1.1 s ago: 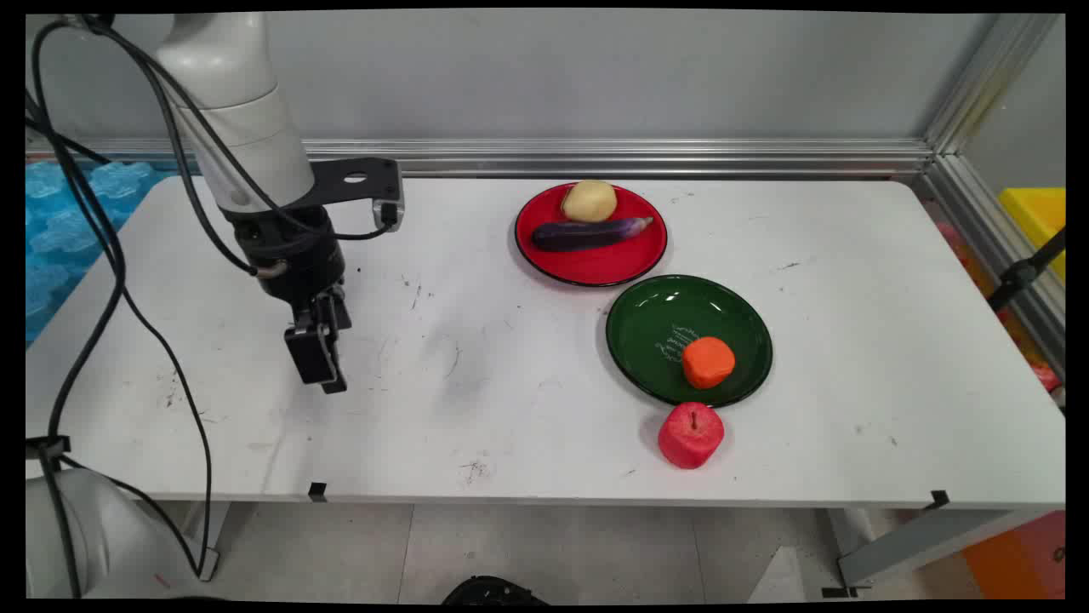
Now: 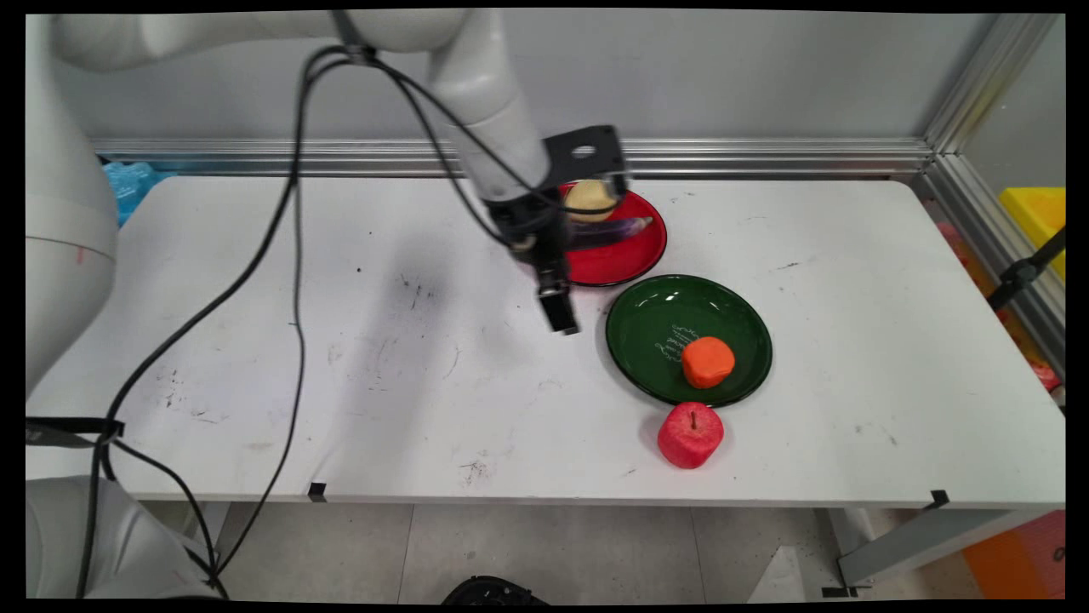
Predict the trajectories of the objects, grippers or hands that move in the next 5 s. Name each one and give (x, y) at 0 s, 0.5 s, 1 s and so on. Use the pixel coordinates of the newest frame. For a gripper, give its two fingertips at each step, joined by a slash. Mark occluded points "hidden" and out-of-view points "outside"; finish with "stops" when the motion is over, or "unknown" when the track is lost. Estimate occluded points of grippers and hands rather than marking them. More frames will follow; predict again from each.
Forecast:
orange carrot piece: (708, 361) (708, 361) (708, 361) (708, 361) (708, 361) (702, 350) (697, 339) (684, 323) (642, 287) (599, 251) (586, 237)
robot gripper: (567, 330)/(560, 305) (657, 338)/(644, 305) (711, 358)/(695, 320) (727, 374)/(708, 331) (728, 390)/(710, 346) (719, 377)/(702, 338) (709, 364)/(695, 330) (692, 347)/(681, 316) (647, 310)/(638, 281) (602, 273)/(596, 245) (588, 257)/(583, 232)

